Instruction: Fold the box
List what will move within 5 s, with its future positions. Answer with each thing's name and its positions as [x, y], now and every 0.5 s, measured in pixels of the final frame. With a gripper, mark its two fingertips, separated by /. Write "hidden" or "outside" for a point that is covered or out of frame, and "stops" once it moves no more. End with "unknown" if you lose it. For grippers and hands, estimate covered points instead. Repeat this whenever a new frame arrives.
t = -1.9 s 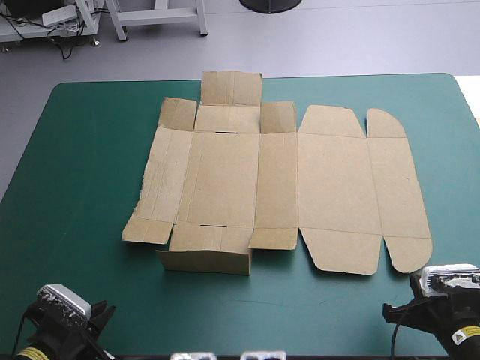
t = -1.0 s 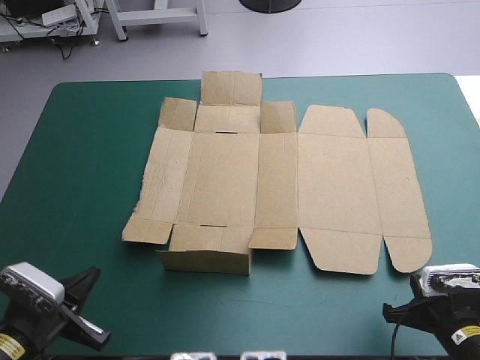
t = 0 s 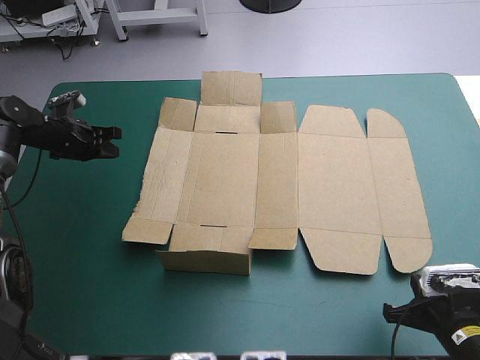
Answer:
brown cardboard box: [279, 182] [279, 182] [279, 182] [279, 182] [279, 182] [281, 182] [283, 181] [259, 166] [296, 143] [280, 186] [264, 230]
left gripper: [120, 133]/[118, 152] [126, 157]/[115, 170] [132, 177]/[116, 186] [139, 190]/[122, 199] [145, 194]/[131, 202] [177, 191]/[159, 195] [176, 196]/[163, 197] [158, 157]/[150, 159] [175, 108]/[169, 118] [190, 132]/[186, 134] [204, 157]/[202, 151]

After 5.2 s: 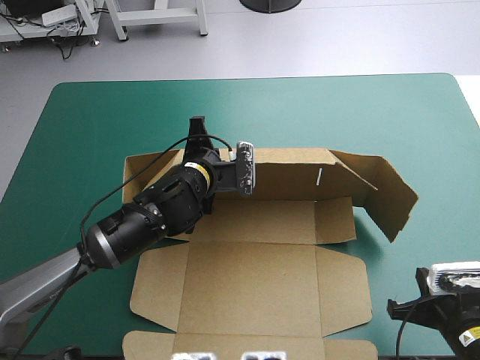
brown cardboard box: [259, 244] [258, 246] [258, 247] [258, 246] [254, 247] [251, 248] [248, 249] [247, 249] [247, 249] [250, 248] [256, 247]
left gripper: [209, 165]/[207, 156] [203, 183]/[201, 174] [200, 187]/[197, 178] [201, 186]/[198, 177] [201, 185]/[198, 176] [202, 186]/[199, 177] [204, 187]/[201, 178] [205, 187]/[203, 178] [207, 187]/[204, 178] stops
right gripper: [389, 308]/[419, 272] [390, 213]/[419, 190] [375, 129]/[394, 121] [367, 141]/[367, 128] [361, 160]/[363, 155] [355, 183]/[359, 179] [349, 206]/[352, 202] [341, 220]/[345, 215] [331, 229]/[339, 222] [322, 228]/[336, 220] [321, 205]/[338, 200]

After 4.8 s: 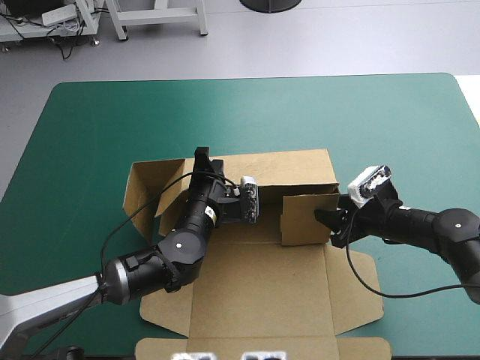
brown cardboard box: [253, 247] [259, 245] [262, 244] [264, 242] [266, 240] [266, 237] [267, 234] [267, 232] stops
left gripper: [209, 187]/[206, 178] [212, 187]/[210, 178] [222, 192]/[219, 174] [240, 183]/[228, 165] [259, 151]/[226, 149] [201, 139]/[180, 140] [143, 127]/[134, 130] [103, 121]/[103, 125] [107, 125]/[107, 130] [111, 127]/[110, 131] [114, 124]/[113, 129]
right gripper: [315, 214]/[335, 209] [328, 193]/[341, 189] [330, 191]/[343, 187] [332, 188]/[344, 184] [333, 181]/[344, 178] [322, 163]/[334, 161] [312, 145]/[324, 143] [306, 129]/[317, 128] [312, 113]/[323, 112] [315, 108]/[326, 110] [303, 132]/[317, 141]

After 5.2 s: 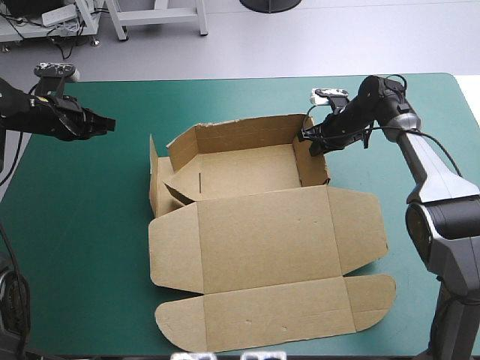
brown cardboard box: [265, 230] [272, 197] [274, 154] [281, 143] [268, 137] [274, 132] [280, 128] [266, 143] [249, 151] [240, 154] [236, 159]
left gripper: [115, 123]/[115, 128] [109, 109]/[109, 113] [102, 94]/[102, 98] [155, 79]/[155, 84] [149, 79]/[149, 84] [167, 79]/[167, 84] [182, 77]/[182, 81] [179, 91]/[179, 95] [174, 101]/[168, 106] [164, 101]/[151, 108] [163, 100]/[141, 109]
right gripper: [299, 137]/[315, 148] [310, 98]/[323, 101] [365, 63]/[379, 62] [367, 59]/[381, 59] [348, 49]/[364, 50] [348, 45]/[364, 46] [351, 43]/[367, 44] [323, 60]/[339, 60] [291, 75]/[307, 76] [281, 79]/[298, 80] [282, 82]/[299, 83]

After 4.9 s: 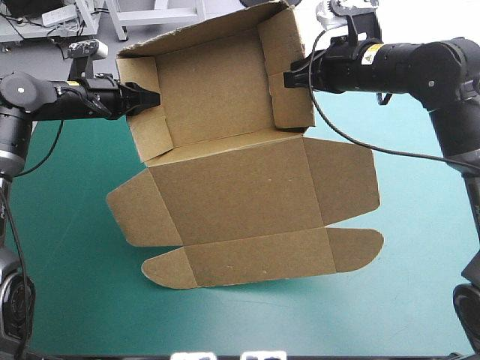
brown cardboard box: [238, 154] [225, 192] [226, 216] [229, 215] [223, 220] [225, 213] [226, 212] [226, 212] [242, 213] [310, 204] [364, 201]
left gripper: [160, 99]/[139, 108] [183, 108]/[152, 112] [200, 135]/[171, 140] [196, 138]/[170, 145] [197, 137]/[176, 145] [190, 124]/[177, 133] [170, 111]/[155, 123] [134, 168]/[131, 190] [104, 205]/[112, 239] [88, 214]/[103, 254] [84, 214]/[101, 254]
right gripper: [283, 79]/[300, 80] [276, 99]/[295, 102] [265, 129]/[289, 137] [263, 130]/[286, 137] [263, 133]/[287, 139] [265, 127]/[287, 134] [264, 110]/[286, 117] [264, 122]/[286, 130] [270, 124]/[293, 132] [337, 111]/[363, 119] [406, 113]/[437, 122]

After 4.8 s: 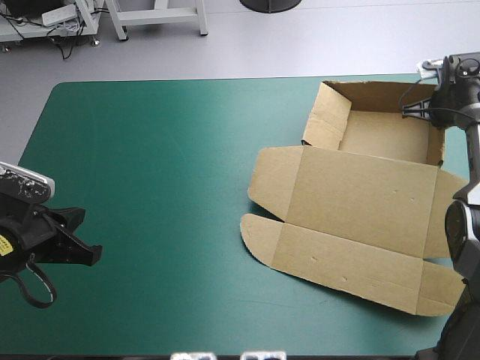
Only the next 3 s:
left gripper: [83, 214]/[101, 254] [86, 214]/[102, 255] [82, 223]/[99, 266] [80, 264]/[99, 310] [102, 300]/[117, 349] [109, 302]/[122, 353] [109, 302]/[122, 353]
right gripper: [402, 111]/[434, 120] [413, 116]/[441, 126] [423, 125]/[450, 130] [418, 187]/[447, 174] [391, 288]/[420, 263] [380, 314]/[407, 286] [379, 315]/[406, 287]

